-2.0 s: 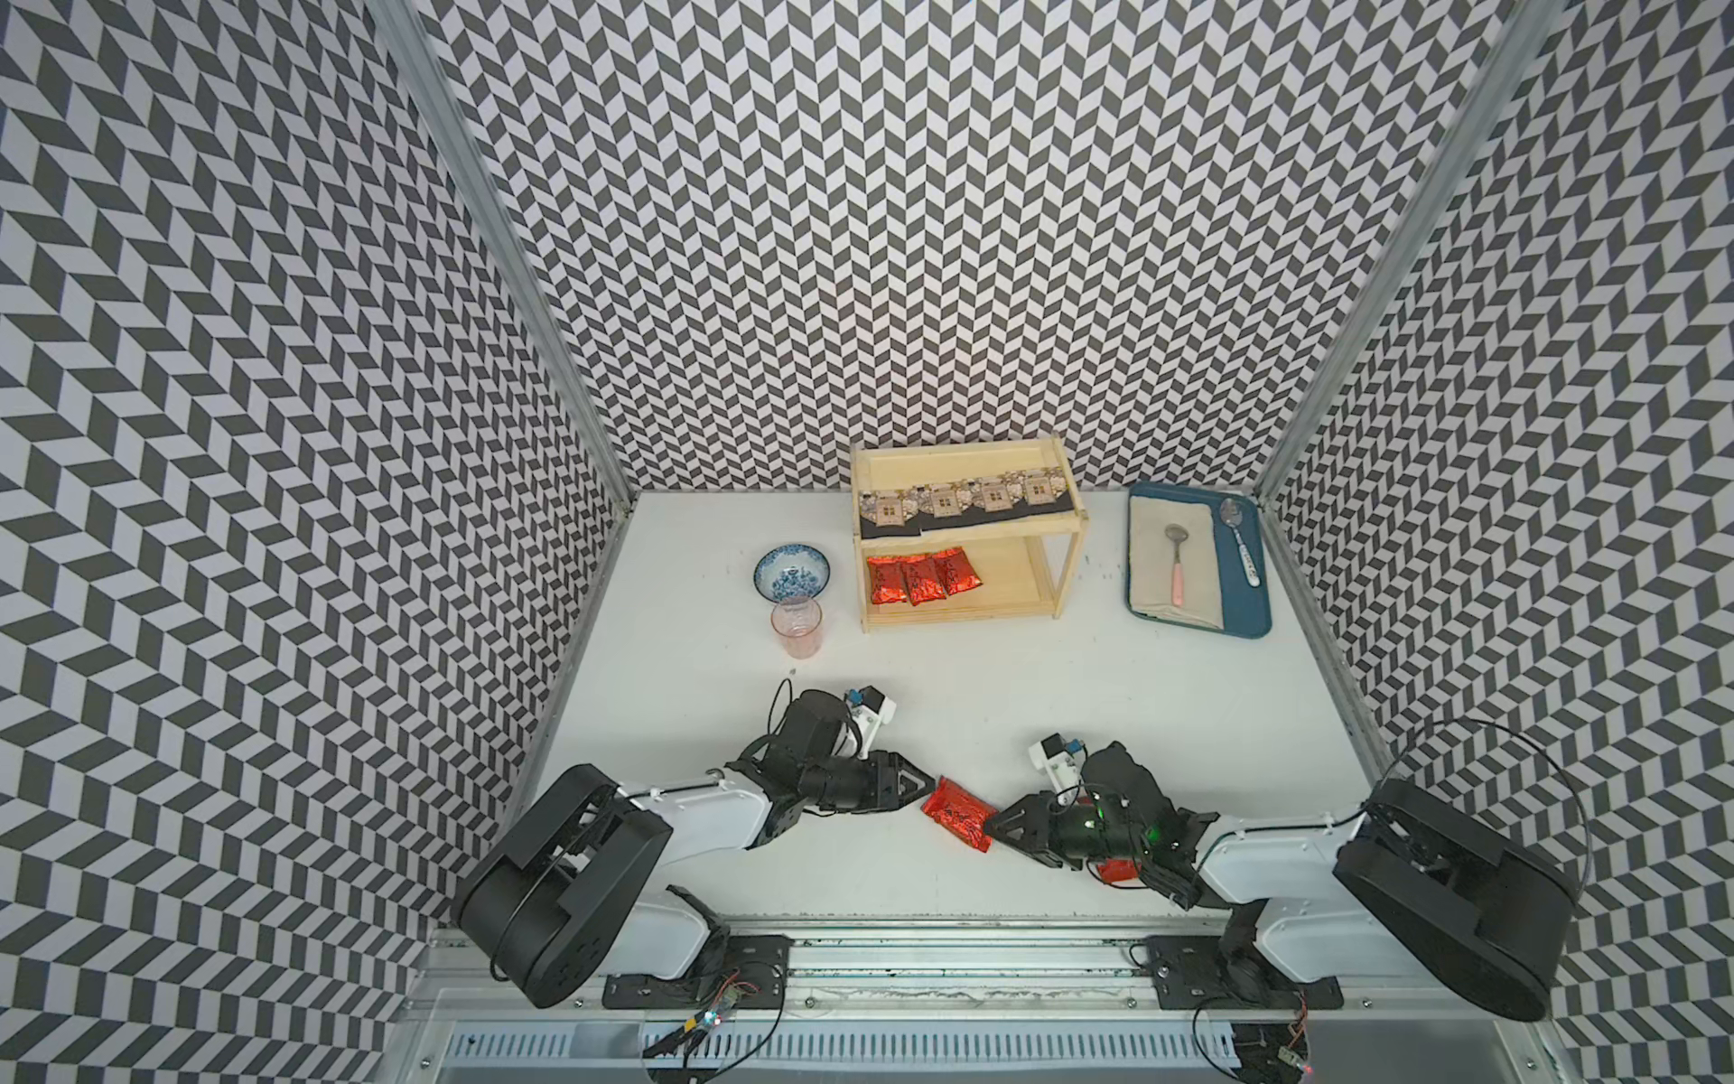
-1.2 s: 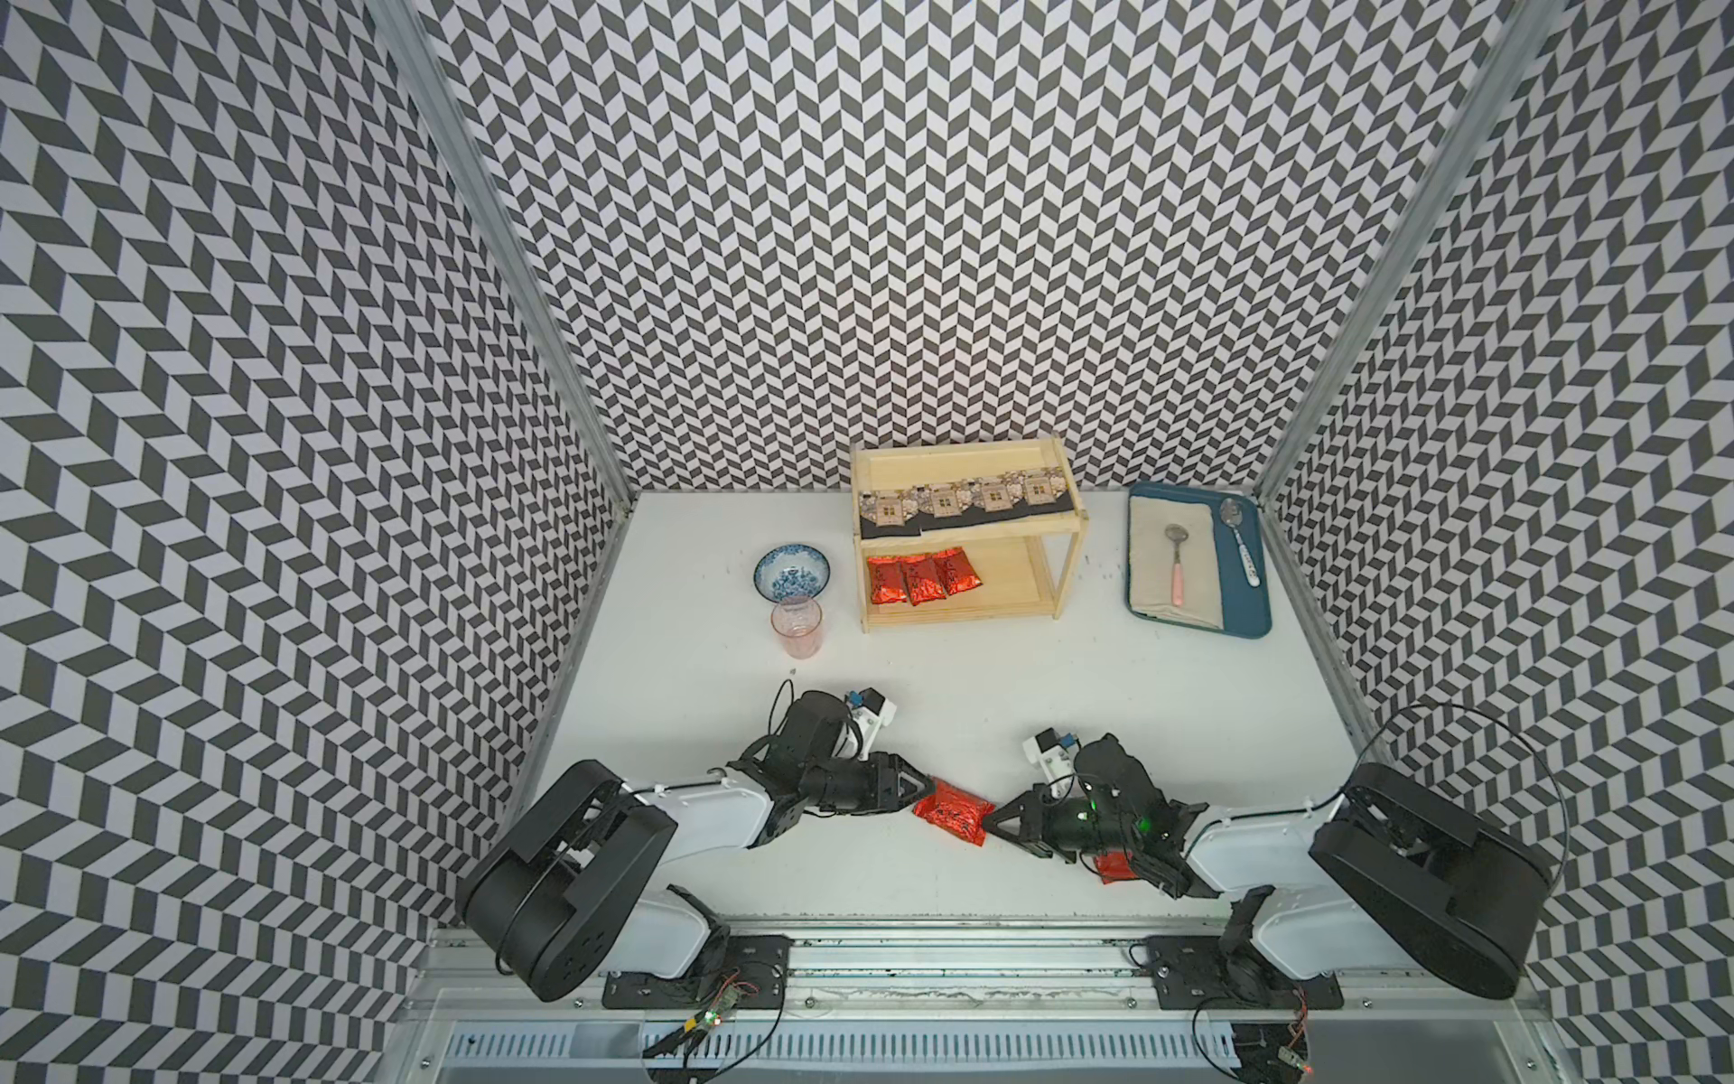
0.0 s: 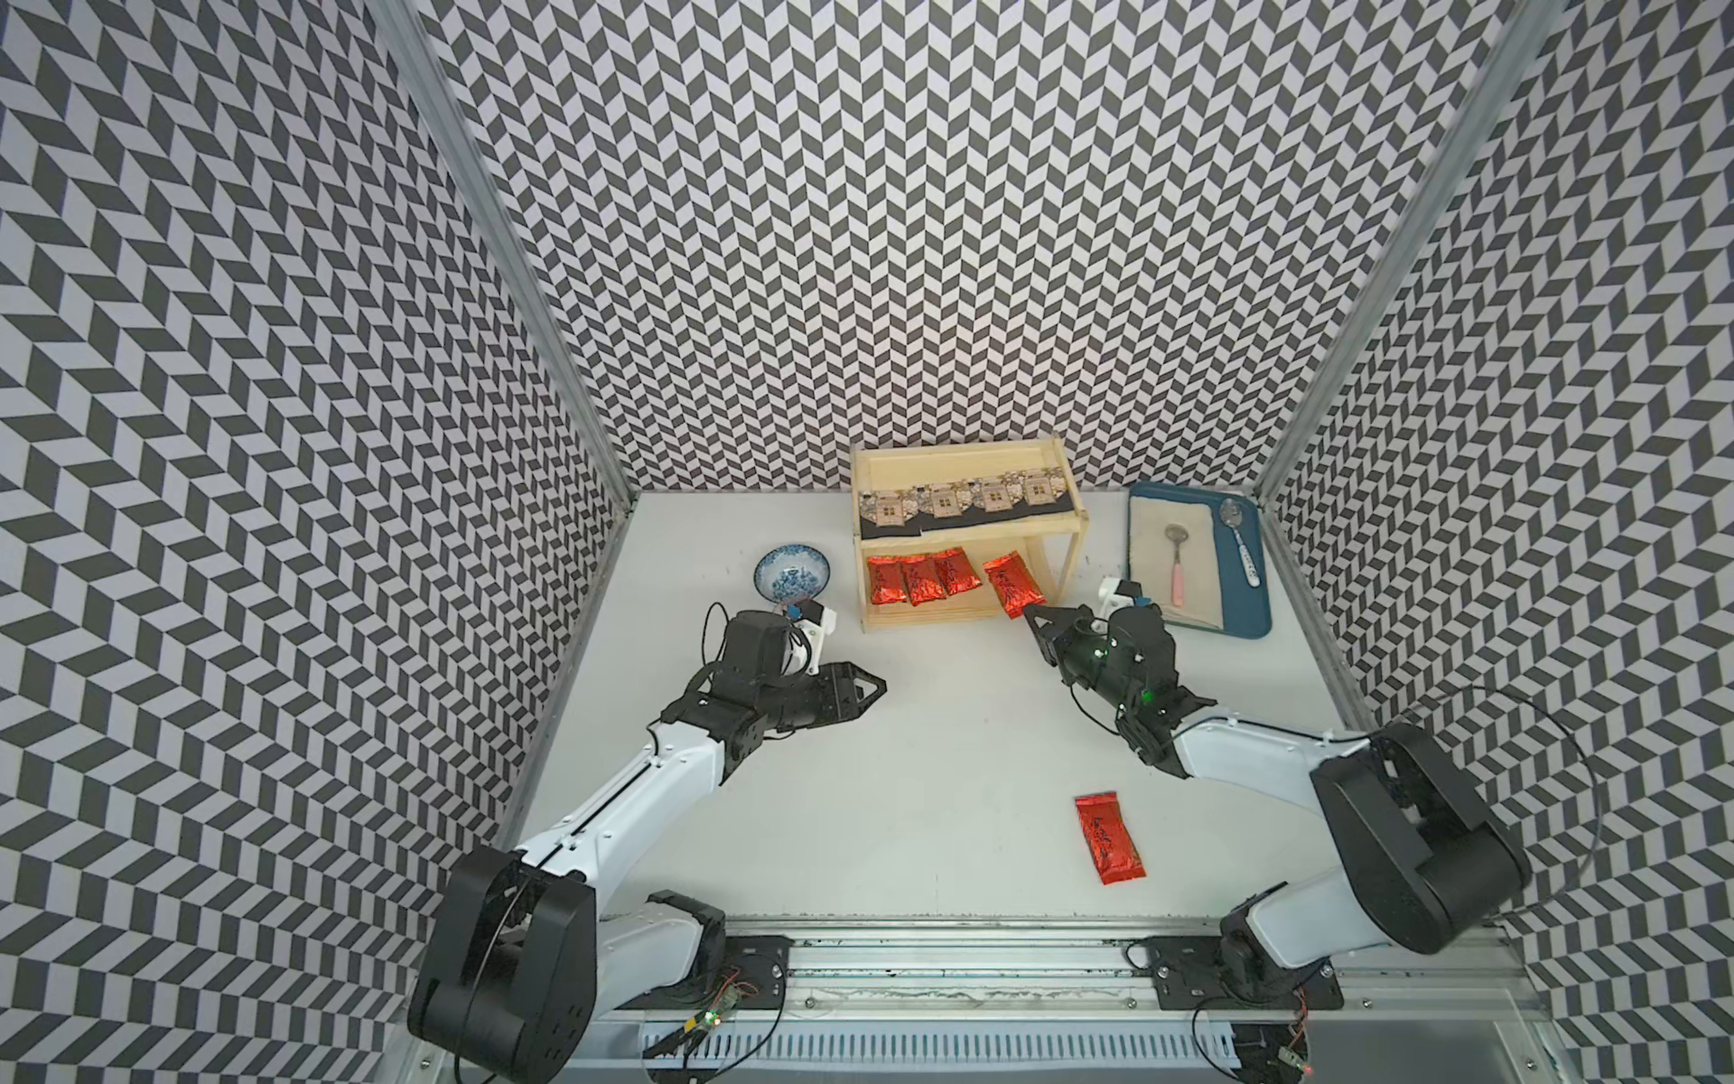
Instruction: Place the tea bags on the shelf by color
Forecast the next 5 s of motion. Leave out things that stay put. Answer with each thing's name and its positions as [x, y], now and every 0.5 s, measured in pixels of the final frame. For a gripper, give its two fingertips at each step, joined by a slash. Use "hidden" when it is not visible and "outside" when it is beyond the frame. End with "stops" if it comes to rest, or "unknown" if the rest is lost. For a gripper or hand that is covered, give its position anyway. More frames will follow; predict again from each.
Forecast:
red tea bag: [1013, 583] [1011, 572] [1008, 566] [1000, 563] [989, 563] [975, 566] stops
left gripper: [886, 688]/[886, 683] [886, 691]/[886, 688] [886, 691]/[886, 688] [886, 691]/[886, 688] [886, 691]/[886, 688] [886, 691]/[886, 688] [886, 694]/[886, 688] [886, 694]/[886, 691] [883, 688]/[883, 683] [835, 559]/[833, 554] [821, 506]/[820, 500]
right gripper: [1027, 610]/[1024, 615] [1021, 593]/[1019, 599] [1016, 588]/[1013, 593] [1006, 586]/[1004, 592] [996, 587]/[993, 593] [986, 590]/[983, 596] [978, 588]/[975, 593] [973, 585]/[970, 593] [973, 602]/[970, 607] [1006, 615]/[1005, 621] [1043, 606]/[1040, 612]

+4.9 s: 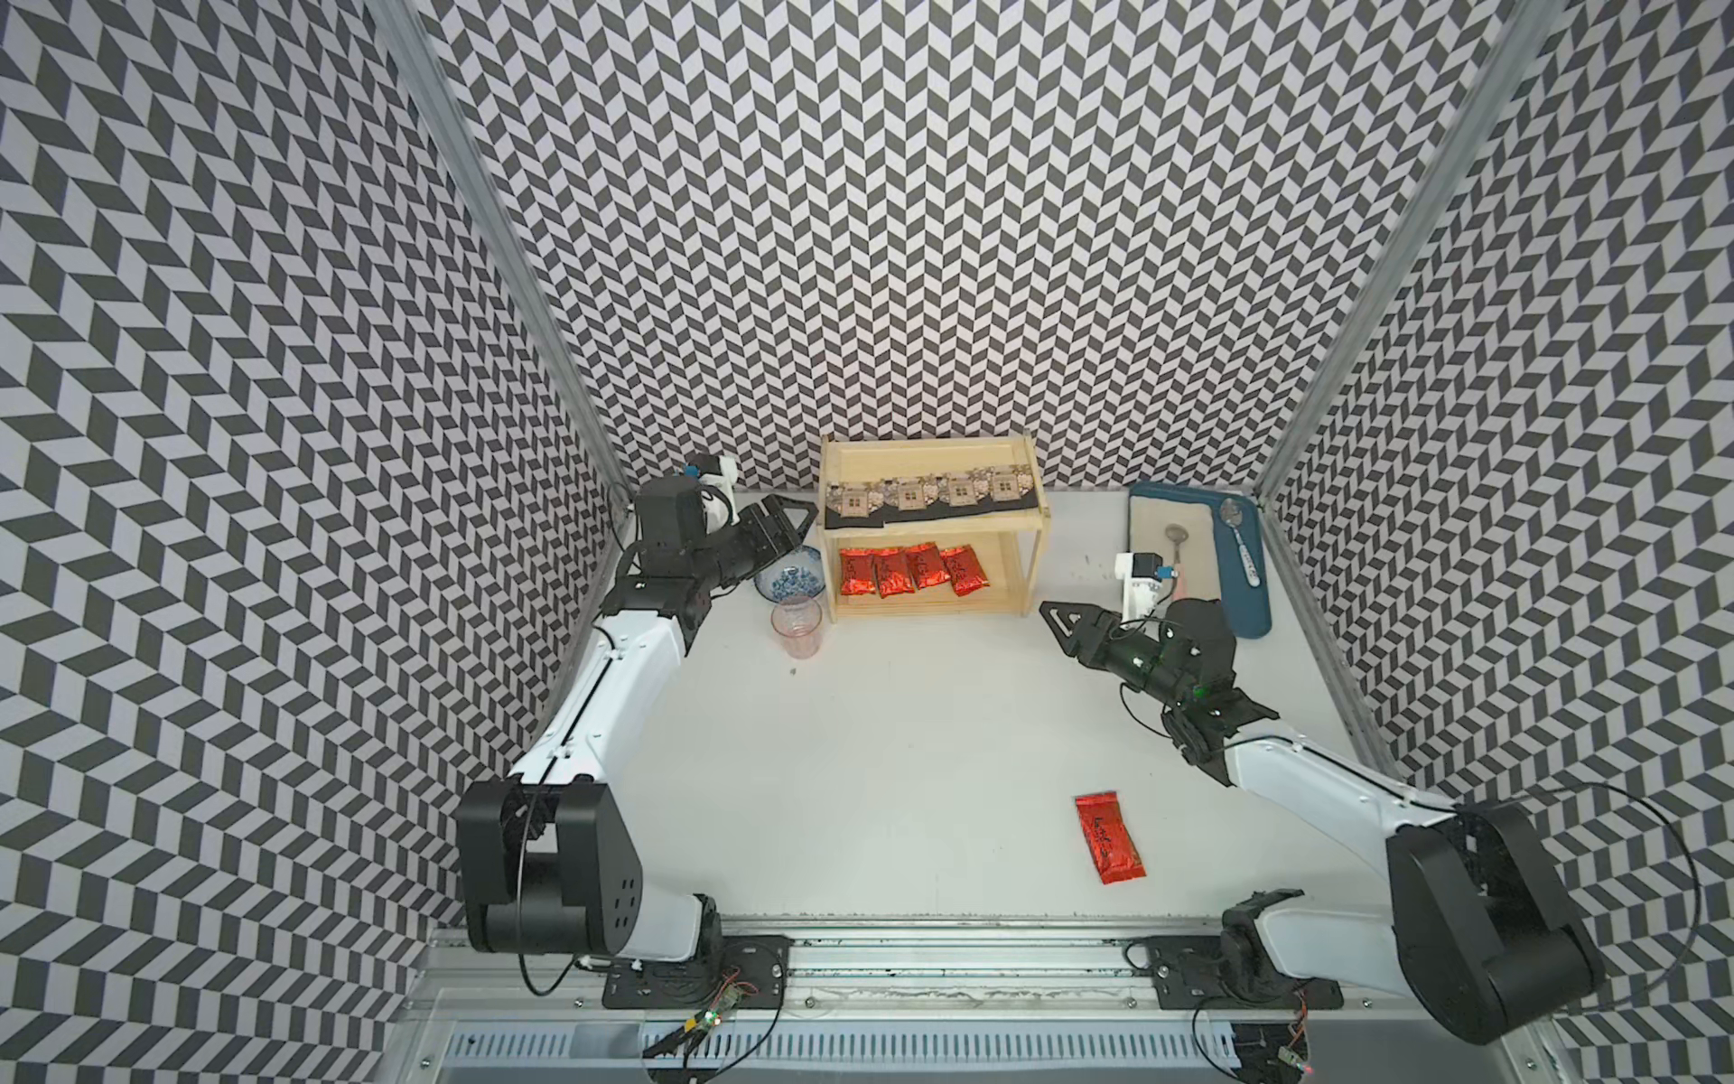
red tea bag: [1108, 837] [1108, 837] [1108, 837] [1108, 837] [1108, 837] [1108, 837] [1108, 837] [1108, 837] [1100, 832] [1008, 767] [977, 756]
left gripper: [816, 509]/[816, 504] [843, 491]/[840, 485] [856, 506]/[854, 501] [853, 526]/[851, 520] [859, 583]/[856, 577] [902, 653]/[902, 648] [906, 657]/[906, 654] [908, 661]/[908, 656] [905, 661]/[905, 656] [889, 664]/[889, 659] [901, 687]/[901, 682]
right gripper: [1040, 604]/[1038, 610] [1051, 615]/[1049, 621] [1058, 620]/[1055, 625] [1078, 675]/[1076, 680] [1059, 734]/[1059, 743] [1073, 780]/[1073, 791] [1077, 794]/[1081, 813] [1078, 813]/[1081, 840] [1070, 813]/[1076, 846] [986, 753]/[997, 786] [962, 750]/[984, 785]

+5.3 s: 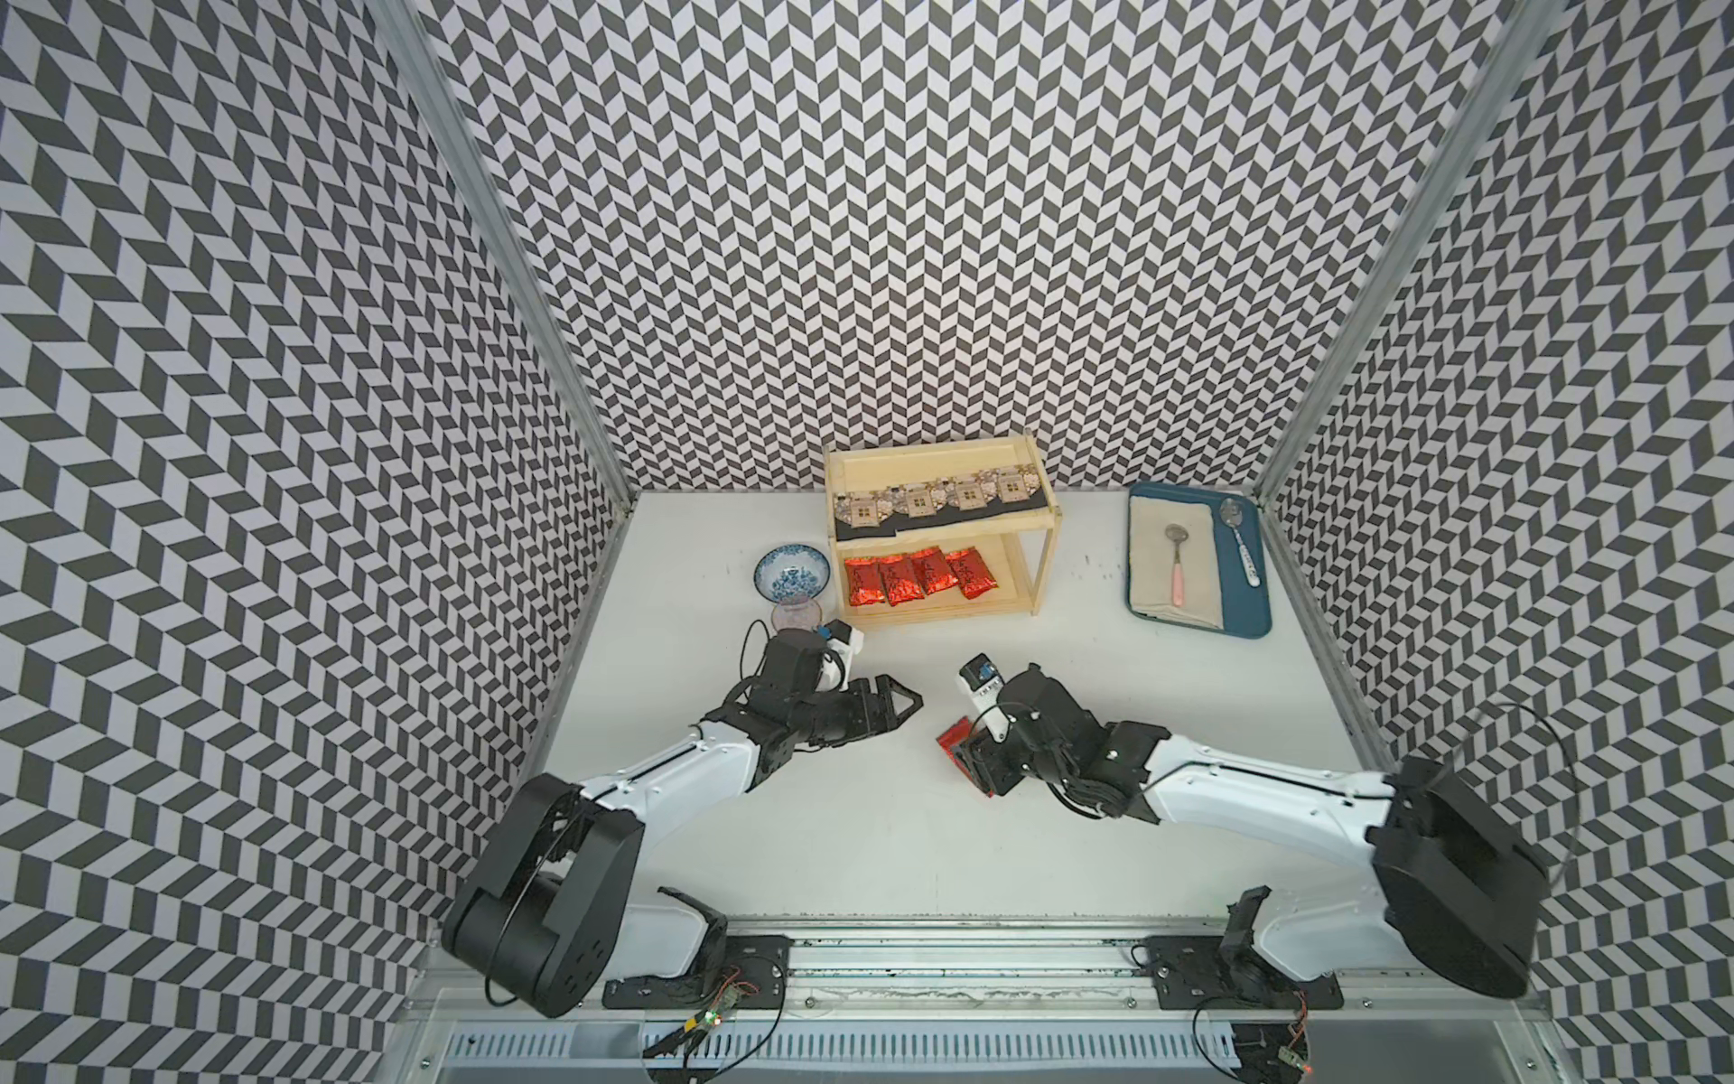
red tea bag: [973, 756] [973, 756] [973, 756] [976, 756] [978, 756] [977, 753] [968, 727] [961, 687] [968, 671] stops
left gripper: [924, 702]/[924, 696] [946, 718]/[946, 713] [956, 726]/[956, 721] [956, 731]/[956, 726] [954, 735]/[954, 730] [949, 733]/[949, 727] [937, 708]/[937, 702] [925, 673]/[925, 667] [928, 660]/[928, 655] stops
right gripper: [959, 748]/[984, 783] [1002, 775]/[1008, 786] [994, 770]/[1000, 778] [999, 776]/[1003, 785] [1001, 780]/[1004, 789] [1003, 773]/[1006, 781] [1017, 743]/[1017, 750] [1026, 710]/[1023, 720] [1019, 691]/[1015, 709] [1011, 676]/[1008, 692] [1005, 679]/[1004, 690]

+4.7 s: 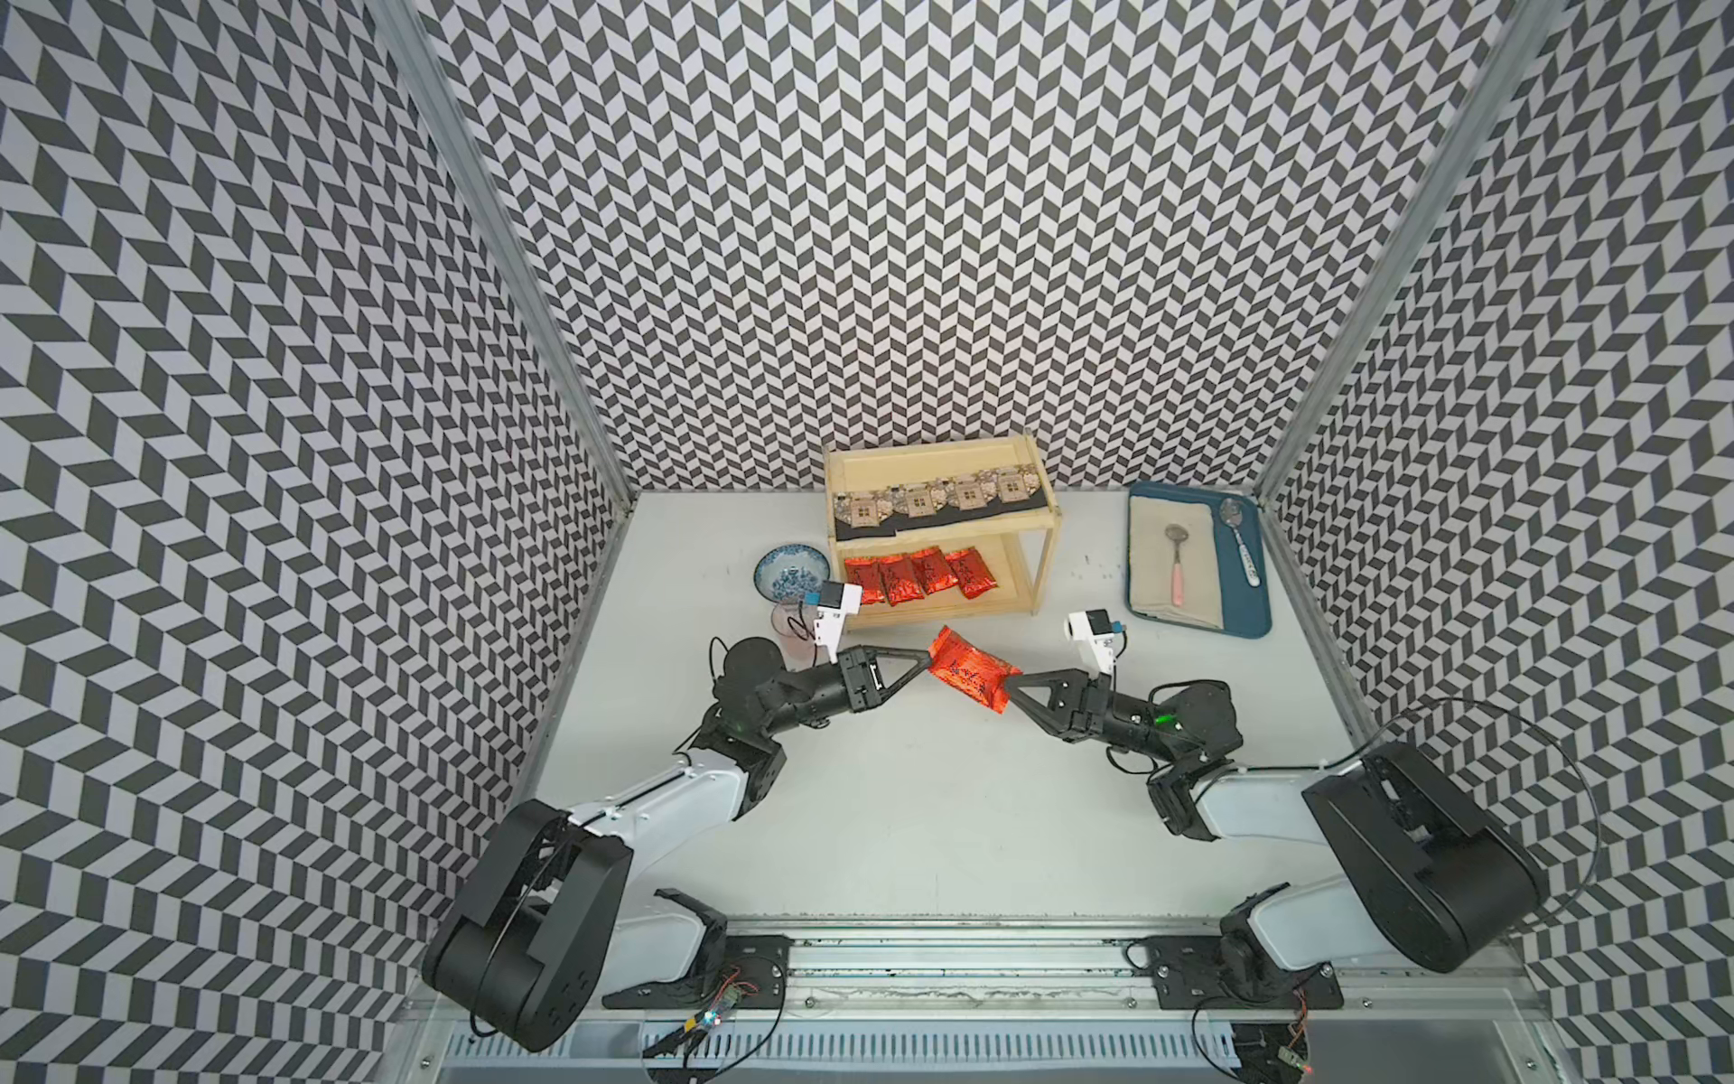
red tea bag: [973, 669] [975, 669] [970, 664] [970, 664] [973, 667] [970, 667] [973, 659] [999, 592] [1018, 571] [1012, 558] [1007, 558]
right gripper: [1005, 677]/[1002, 688] [1005, 680]/[1005, 691] [1000, 677]/[1000, 686] [992, 672]/[992, 680] [994, 675]/[994, 683] [1000, 675]/[1000, 683] [1000, 672]/[1000, 677] [1021, 611]/[1021, 616] [1031, 589]/[1028, 595] [1023, 572]/[1020, 577] [1017, 572]/[1015, 577]

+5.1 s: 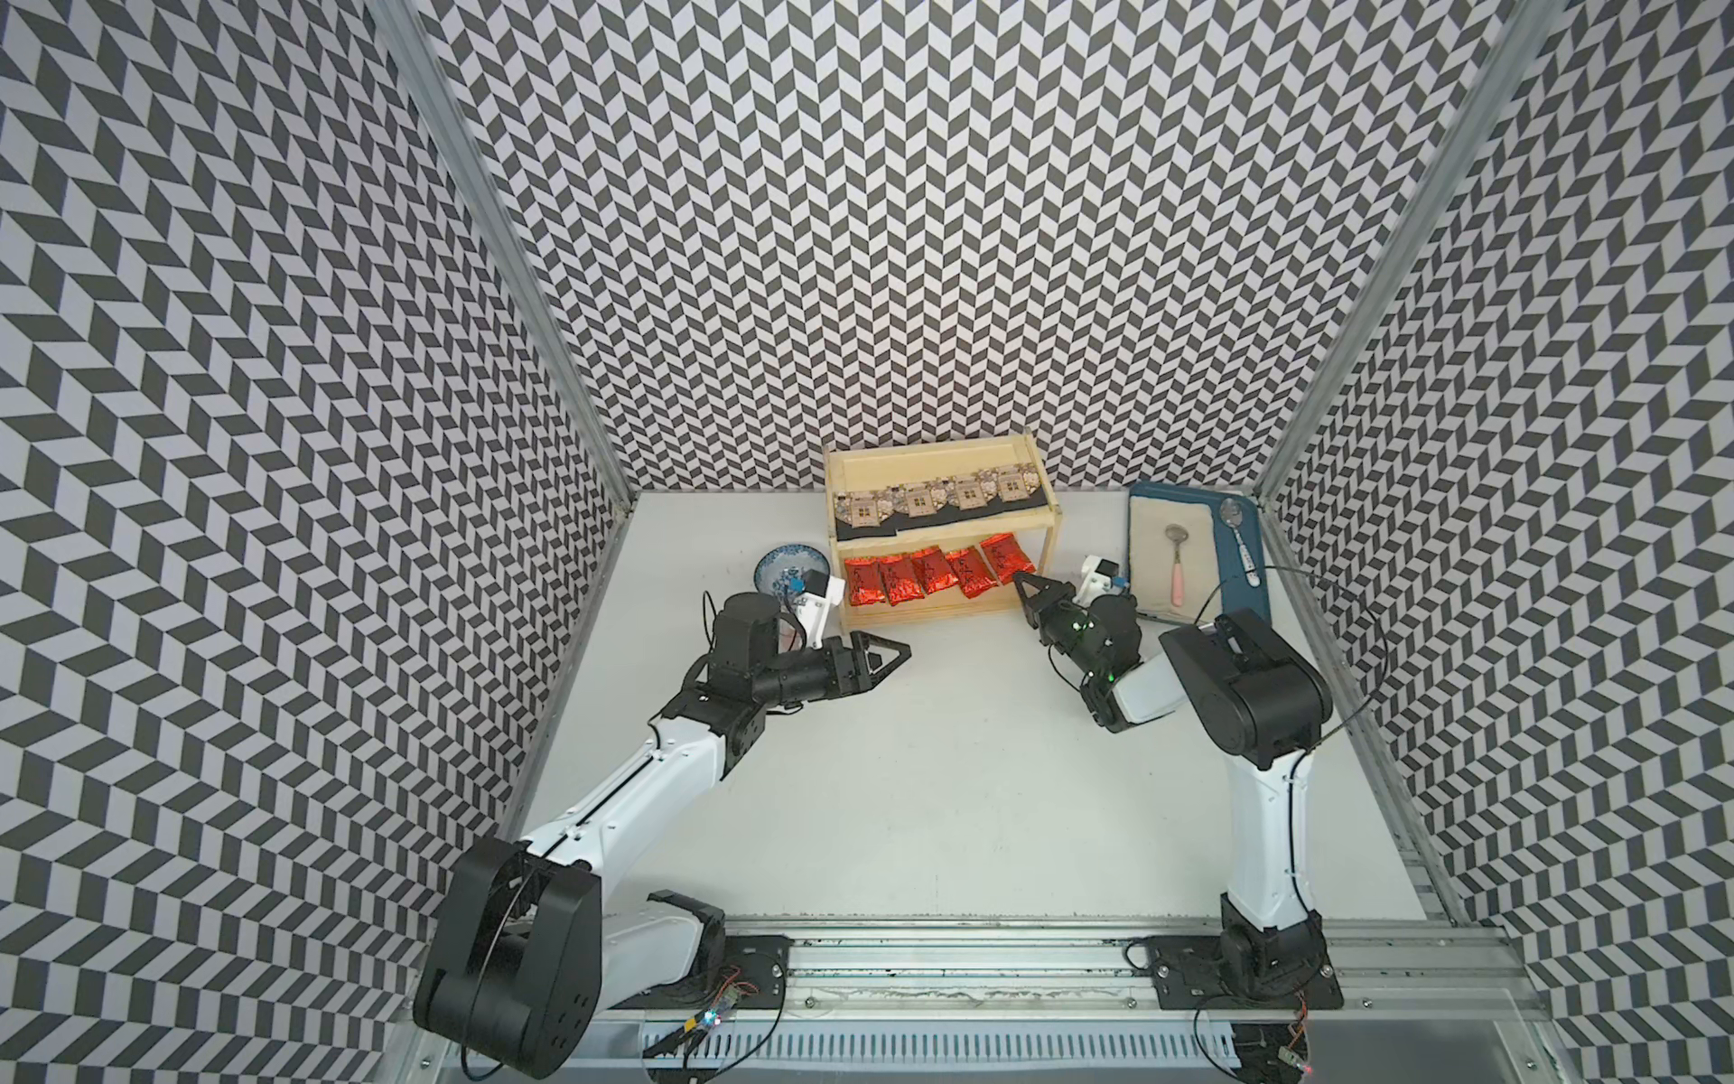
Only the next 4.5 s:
left gripper: [910, 653]/[910, 648] [909, 651]/[909, 646] [906, 649]/[906, 644] [900, 646]/[900, 640] [889, 641]/[889, 636] [812, 631]/[818, 590] [777, 650]/[768, 607] stops
right gripper: [1016, 572]/[1013, 577] [1014, 573]/[1012, 578] [1012, 574]/[1011, 579] [1009, 589]/[1009, 595] [1006, 619]/[1006, 626] [1076, 586]/[1082, 623] [1162, 597]/[1152, 645] [1193, 613]/[1175, 662] [1174, 629]/[1159, 678] [1154, 607]/[1143, 659]

